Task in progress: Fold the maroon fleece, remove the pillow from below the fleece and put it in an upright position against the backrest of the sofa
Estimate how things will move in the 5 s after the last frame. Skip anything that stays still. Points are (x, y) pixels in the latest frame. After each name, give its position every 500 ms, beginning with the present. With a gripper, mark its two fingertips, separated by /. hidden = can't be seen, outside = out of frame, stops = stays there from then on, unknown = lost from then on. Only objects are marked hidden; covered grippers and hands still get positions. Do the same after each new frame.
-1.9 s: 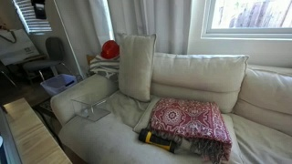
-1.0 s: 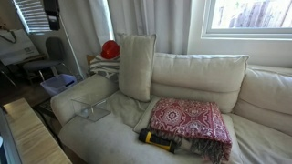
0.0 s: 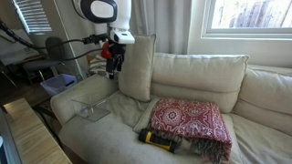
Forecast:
gripper: (112, 79)/(119, 72) (116, 82)/(122, 75) (116, 82)/(122, 75) (126, 90)/(127, 85) (140, 94)/(136, 90) (148, 99)/(140, 96) (150, 102)/(141, 100) (151, 102)/(141, 100) (153, 105)/(143, 103) (157, 107)/(146, 107) (162, 106)/(152, 107)

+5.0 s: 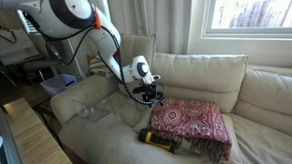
maroon patterned fleece: (191, 125) (191, 125) (191, 125) (191, 125) (195, 125) (200, 125) (203, 126) (206, 127) stops
gripper: (162, 106)/(152, 107) (161, 108)/(151, 109) (163, 111)/(152, 112) (161, 114)/(155, 114) (163, 112)/(161, 112) (181, 105)/(179, 106) (187, 104)/(185, 104) (198, 105)/(196, 106) (205, 113)/(203, 113) (208, 112)/(206, 112) (212, 111)/(209, 110)

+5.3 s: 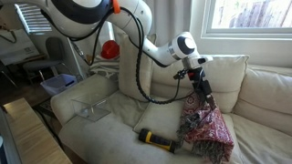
beige pillow: (186, 128) (186, 128) (186, 128) (186, 128) (186, 128) (186, 128) (186, 128) (186, 128) (186, 128) (189, 127) (192, 126)
gripper: (211, 103)/(204, 101) (195, 100)/(185, 99) (184, 100)/(173, 99) (179, 98)/(168, 98) (155, 108)/(144, 109) (150, 113)/(138, 116) (149, 117)/(138, 120) (145, 122)/(139, 124) (142, 123)/(142, 123) (147, 121)/(147, 121) (158, 108)/(158, 108)

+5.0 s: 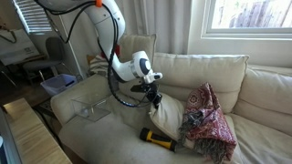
maroon patterned fleece: (208, 123) (213, 120) (221, 116) (217, 117) (228, 130) (231, 136) (228, 136) (226, 136) stops
beige pillow: (192, 126) (198, 122) (201, 115) (193, 108) (192, 106) (191, 92) (188, 79) (186, 75) (185, 75) (181, 76) (178, 78)
yellow and black flashlight: (158, 140) (162, 131) stops
gripper: (158, 108)/(158, 108) (164, 88)/(164, 88) (171, 70)/(171, 70) (174, 59)/(173, 59) (175, 56)/(174, 55) (184, 46)/(184, 46) (192, 23)/(192, 23) (183, 29)/(183, 29) (181, 31)/(181, 31) (172, 33)/(172, 33) (165, 40)/(165, 40)

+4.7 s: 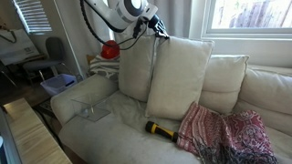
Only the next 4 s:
gripper: (167, 38)/(167, 38) (167, 39)/(167, 39) (175, 35)/(175, 35) (177, 36)/(178, 35) (178, 36)/(181, 27) (183, 35)/(184, 24) (178, 29)/(174, 21) (170, 24)/(160, 21) (164, 20)/(149, 23)

